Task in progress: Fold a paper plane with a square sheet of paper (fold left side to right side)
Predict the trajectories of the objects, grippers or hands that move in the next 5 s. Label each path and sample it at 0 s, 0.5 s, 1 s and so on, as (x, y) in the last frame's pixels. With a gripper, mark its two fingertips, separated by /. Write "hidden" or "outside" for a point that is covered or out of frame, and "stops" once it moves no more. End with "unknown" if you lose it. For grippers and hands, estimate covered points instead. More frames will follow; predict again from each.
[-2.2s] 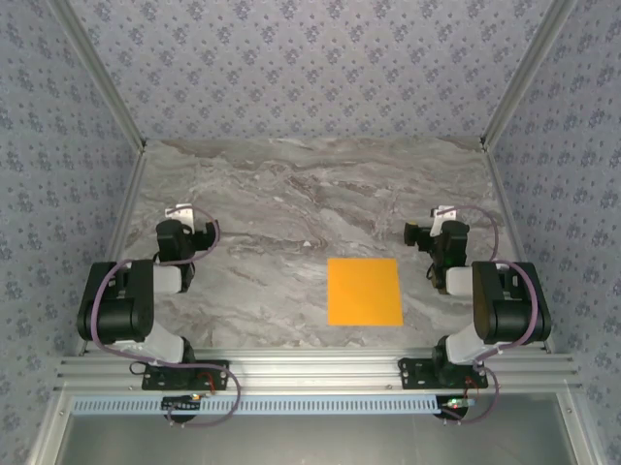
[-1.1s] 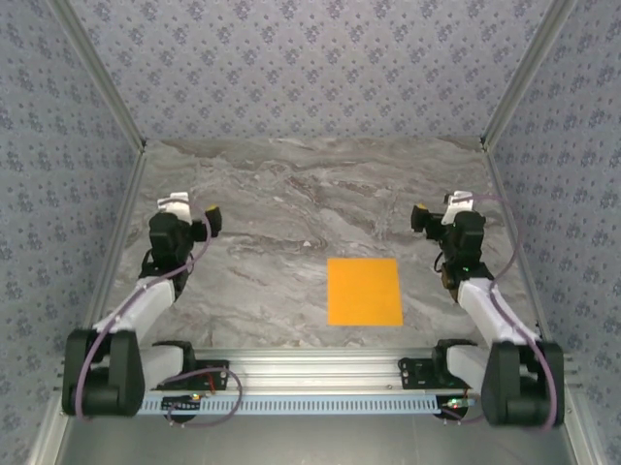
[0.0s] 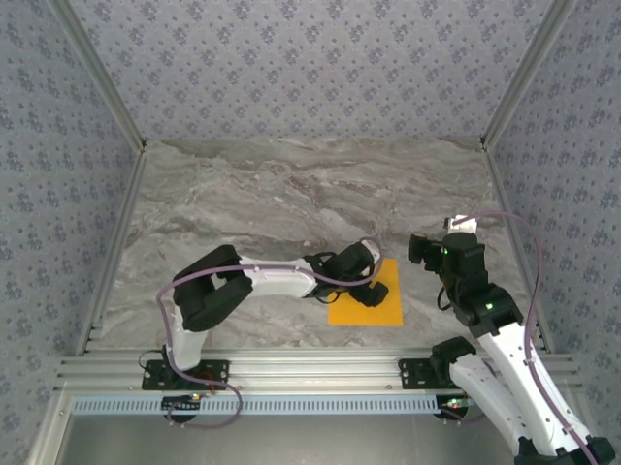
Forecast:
orange sheet of paper: (364, 292) (360, 285) (343, 269) (340, 267) (338, 264) (337, 263) (334, 261) (329, 257) (327, 239) (325, 216) (315, 221)
robot's left gripper: (354, 272)/(380, 290) (348, 266)/(375, 284) (328, 240)/(353, 257) (300, 233)/(328, 247) (305, 257)/(330, 262) (307, 265)/(331, 265) (308, 265)/(330, 265) (299, 262)/(321, 261) (266, 236)/(284, 233) (270, 220)/(279, 232) (285, 231)/(286, 235)
robot's right gripper: (419, 237)/(459, 242) (422, 237)/(462, 243) (422, 237)/(462, 243) (397, 243)/(433, 247) (359, 247)/(392, 250) (345, 252)/(377, 253) (337, 257)/(366, 256) (333, 260)/(343, 259) (338, 233)/(343, 233) (333, 225)/(334, 222) (323, 232)/(324, 227)

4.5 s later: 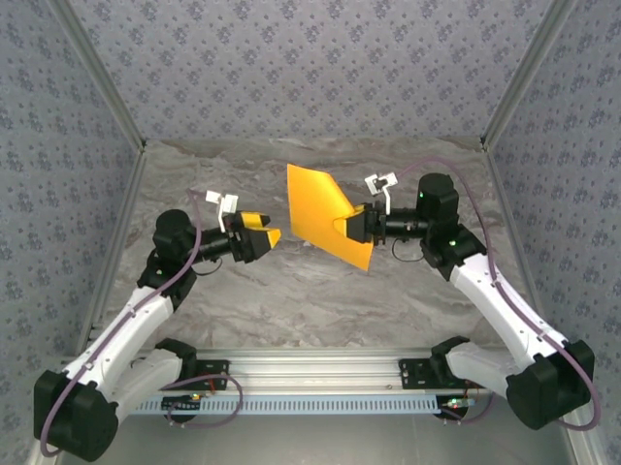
orange sheet of paper: (325, 216) (315, 221) (308, 231) (306, 249) (305, 266) (312, 265) (317, 264) stops
robot's left gripper: (270, 220)/(279, 232) (285, 231)/(286, 235) (287, 242)/(287, 242) (286, 270)/(286, 270) (283, 272)/(284, 272) (293, 260)/(305, 259) (305, 267)/(318, 266) (308, 265)/(317, 264) (308, 266)/(316, 265) (291, 257)/(309, 255) (300, 264)/(315, 262)
robot's right gripper: (333, 225)/(335, 222) (323, 232)/(324, 227) (341, 223)/(358, 215) (343, 247)/(350, 248) (328, 267)/(332, 268) (326, 267)/(330, 268) (331, 256)/(339, 259) (322, 246)/(332, 249) (319, 250)/(319, 250) (329, 258)/(329, 258) (329, 258)/(332, 259)

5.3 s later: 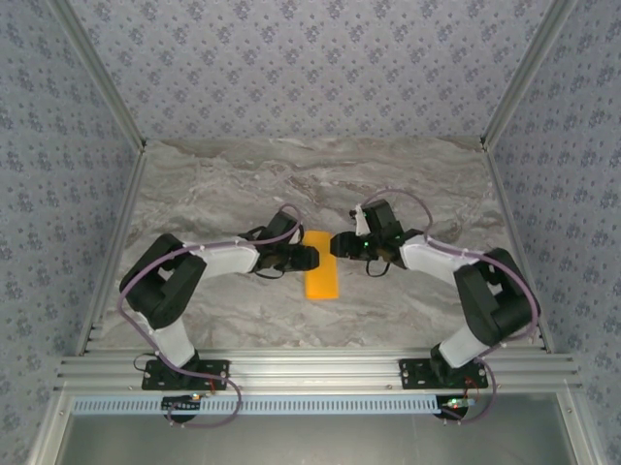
robot's left gripper: (301, 264)/(316, 262) (301, 264)/(318, 263) (301, 264)/(319, 264) (301, 264)/(319, 264) (301, 264)/(319, 264) (301, 264)/(319, 264) (301, 264)/(320, 264) (306, 251)/(321, 252) (313, 264)/(320, 264) (306, 267)/(311, 267) (298, 260)/(303, 259)
robot's right gripper: (331, 249)/(343, 250) (349, 245)/(367, 246) (352, 248)/(370, 249) (352, 249)/(370, 251) (343, 257)/(348, 257) (331, 265)/(331, 265) stops

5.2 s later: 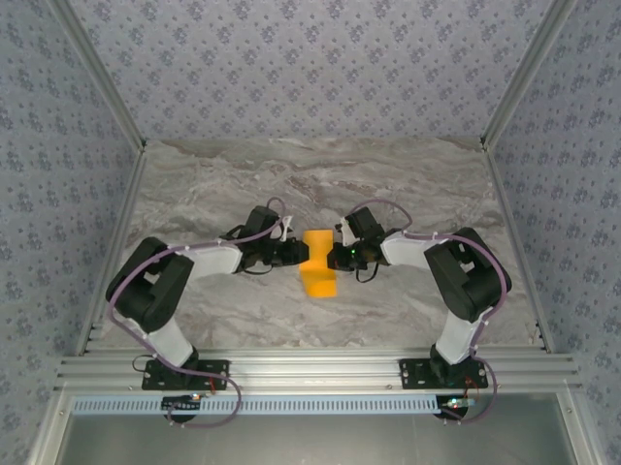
robot's left gripper: (305, 256)/(310, 255) (308, 257)/(313, 256) (299, 248)/(303, 246) (300, 250)/(304, 249) (308, 249)/(312, 248) (308, 248)/(313, 247) (310, 245)/(315, 243) (312, 239)/(317, 238) (309, 221)/(315, 220) (312, 220)/(317, 220) (321, 230)/(325, 230)

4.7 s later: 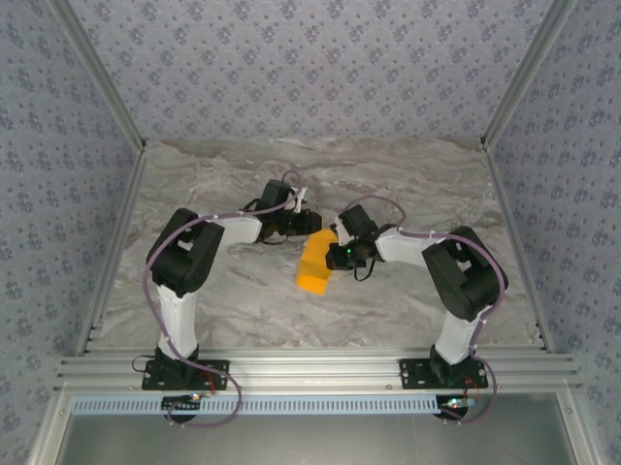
robot's left gripper: (319, 225)/(323, 225) (320, 229)/(324, 228) (310, 221)/(315, 220) (313, 238)/(318, 238) (315, 254)/(320, 254) (315, 256)/(319, 256) (315, 256)/(319, 256) (308, 264)/(313, 264) (300, 282)/(305, 282) (301, 275)/(305, 276) (305, 280)/(310, 281)
robot's right gripper: (329, 267)/(329, 267) (329, 267)/(329, 267) (329, 267)/(329, 267) (329, 266)/(329, 266) (329, 267)/(329, 267) (338, 251)/(338, 251) (325, 241)/(325, 241) stops

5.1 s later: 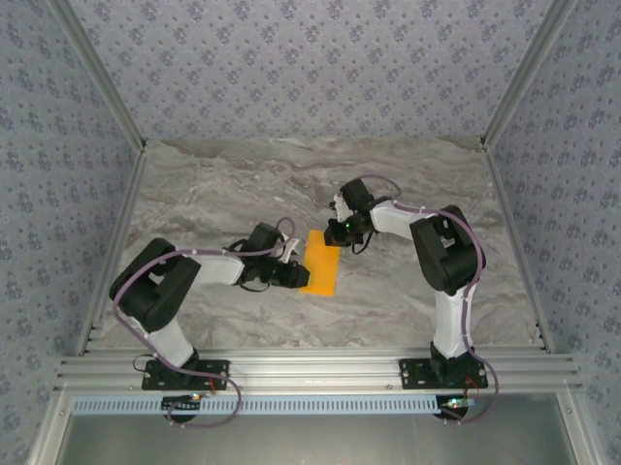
robot's left gripper: (306, 281)/(310, 281) (300, 300)/(305, 301) (293, 248)/(300, 248) (310, 240)/(315, 239) (312, 245)/(317, 244) (312, 245)/(317, 245) (312, 245)/(317, 244) (296, 239)/(308, 240) (287, 274)/(304, 285) (308, 283)/(326, 299) (322, 272)/(339, 288)
robot's right gripper: (327, 244)/(327, 244) (328, 239)/(328, 239) (334, 224)/(346, 223) (357, 260)/(376, 263) (350, 263)/(368, 267) (333, 258)/(347, 264) (327, 260)/(338, 266) (327, 248)/(335, 253) (325, 238)/(333, 244) stops

